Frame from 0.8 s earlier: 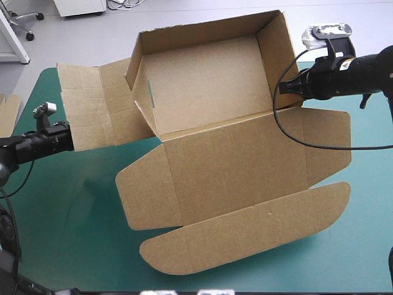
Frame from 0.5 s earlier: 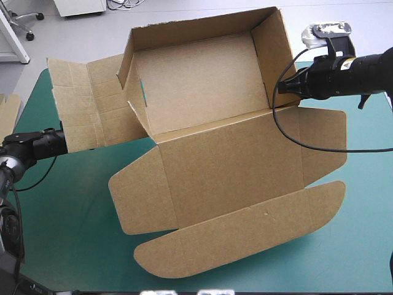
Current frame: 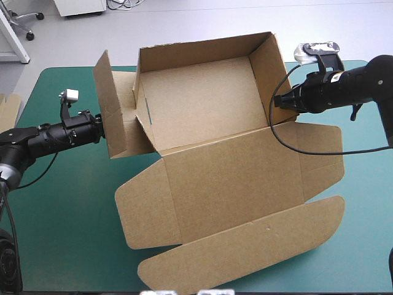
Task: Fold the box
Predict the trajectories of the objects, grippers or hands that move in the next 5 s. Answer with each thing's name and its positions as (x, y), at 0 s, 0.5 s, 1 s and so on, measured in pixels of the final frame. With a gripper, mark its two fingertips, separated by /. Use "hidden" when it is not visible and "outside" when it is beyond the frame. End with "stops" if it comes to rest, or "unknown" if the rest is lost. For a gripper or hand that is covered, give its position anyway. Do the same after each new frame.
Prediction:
brown cardboard box: (220, 160) (223, 163) (225, 162) (225, 162) (226, 166) (229, 167) (230, 164) (231, 159) (220, 151) stops
left gripper: (131, 121)/(131, 125) (147, 117)/(148, 121) (150, 111)/(151, 115) (150, 106)/(151, 110) (155, 111)/(156, 115) (160, 114)/(160, 119) (167, 118)/(168, 122) (174, 123)/(174, 127) (168, 123)/(167, 128) (171, 122)/(164, 127) (170, 119)/(161, 123)
right gripper: (268, 99)/(273, 99) (266, 101)/(271, 101) (266, 101)/(271, 101) (266, 101)/(271, 101) (263, 104)/(268, 104) (263, 105)/(268, 105) (263, 104)/(269, 104) (264, 102)/(270, 102) (257, 102)/(262, 102) (257, 103)/(263, 103) (260, 103)/(265, 103)

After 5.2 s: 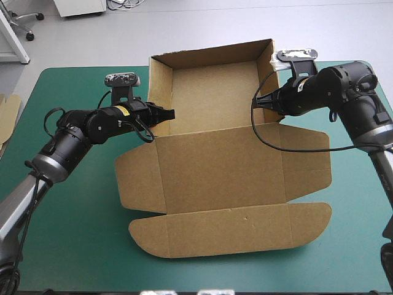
brown cardboard box: (220, 150) (210, 163) (200, 177) (193, 190) (191, 200) (193, 204) (193, 206) (193, 206) (192, 202) (191, 194) (192, 192)
left gripper: (168, 117)/(159, 121) (160, 122)/(151, 125) (152, 127)/(143, 129) (146, 134)/(138, 135) (147, 142)/(139, 143) (150, 147)/(142, 148) (151, 148)/(143, 149) (151, 148)/(143, 149) (150, 145)/(142, 145) (150, 139)/(140, 139) (151, 138)/(141, 138)
right gripper: (262, 103)/(267, 103) (253, 114)/(259, 114) (244, 125)/(250, 125) (238, 137)/(244, 137) (236, 145)/(242, 145) (236, 149)/(242, 149) (236, 151)/(243, 151) (235, 151)/(243, 151) (230, 149)/(243, 148) (226, 144)/(243, 142) (228, 143)/(245, 141)

